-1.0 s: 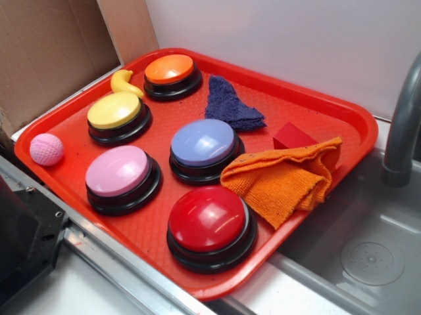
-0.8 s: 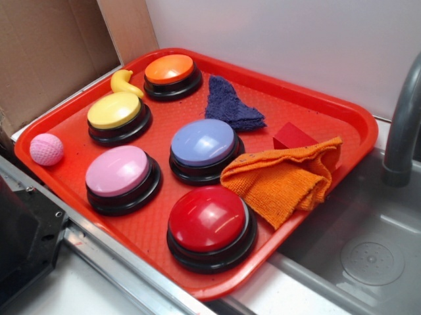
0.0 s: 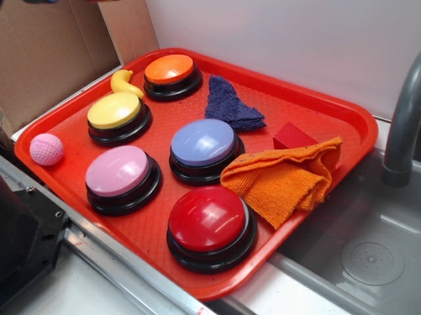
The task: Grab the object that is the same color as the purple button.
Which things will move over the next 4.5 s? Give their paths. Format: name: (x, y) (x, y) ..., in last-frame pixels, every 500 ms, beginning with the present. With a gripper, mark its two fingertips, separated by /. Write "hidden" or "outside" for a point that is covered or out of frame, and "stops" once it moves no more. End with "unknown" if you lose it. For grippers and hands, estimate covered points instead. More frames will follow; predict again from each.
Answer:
dark purple cloth: (230, 108) (230, 108) (230, 108) (229, 109) (227, 109) (225, 110) (221, 113) (210, 107) (192, 74) (178, 47)
robot's right gripper: (57, 3)/outside (142, 34)/(195, 17) (197, 77)/(243, 59) (206, 99)/(250, 85) (199, 112)/(242, 101) (202, 110)/(230, 103) (205, 104)/(223, 101) (205, 99)/(218, 98) (199, 65)/(213, 65) (183, 15)/(196, 18)

